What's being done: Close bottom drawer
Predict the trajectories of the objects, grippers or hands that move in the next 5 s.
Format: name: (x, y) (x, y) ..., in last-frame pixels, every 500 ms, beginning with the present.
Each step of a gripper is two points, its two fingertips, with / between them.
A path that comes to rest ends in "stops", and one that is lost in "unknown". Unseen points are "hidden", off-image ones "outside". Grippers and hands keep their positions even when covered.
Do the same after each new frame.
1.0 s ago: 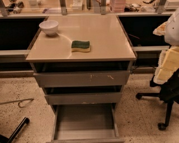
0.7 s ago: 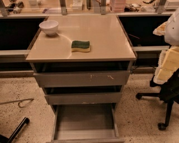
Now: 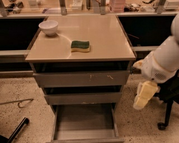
robot gripper with yellow fingers: (133, 65)/(137, 108) (128, 81)/(133, 122) (126, 87)/(131, 127) (124, 103)/(127, 138) (124, 115)/(126, 142) (122, 116)/(125, 142) (116, 123)/(120, 142) (111, 129)/(115, 142) (110, 131)/(115, 142) (108, 135)/(112, 142) (107, 138)/(111, 142)

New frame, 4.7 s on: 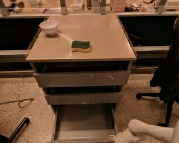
grey drawer: (85, 124) (85, 124) (85, 124) (85, 124) (85, 123) (85, 123) (85, 122) (85, 119) (85, 115) (85, 113) (85, 111)
robot gripper with yellow fingers: (108, 137)/(112, 142) (107, 138)/(110, 142) (106, 139)/(109, 142) (105, 139)/(109, 142) (106, 141)/(109, 142) (106, 142)/(109, 142) (102, 142)/(104, 142) (99, 137)/(100, 142) (98, 131)/(100, 142) (98, 128)/(99, 142) (96, 124)/(98, 142)

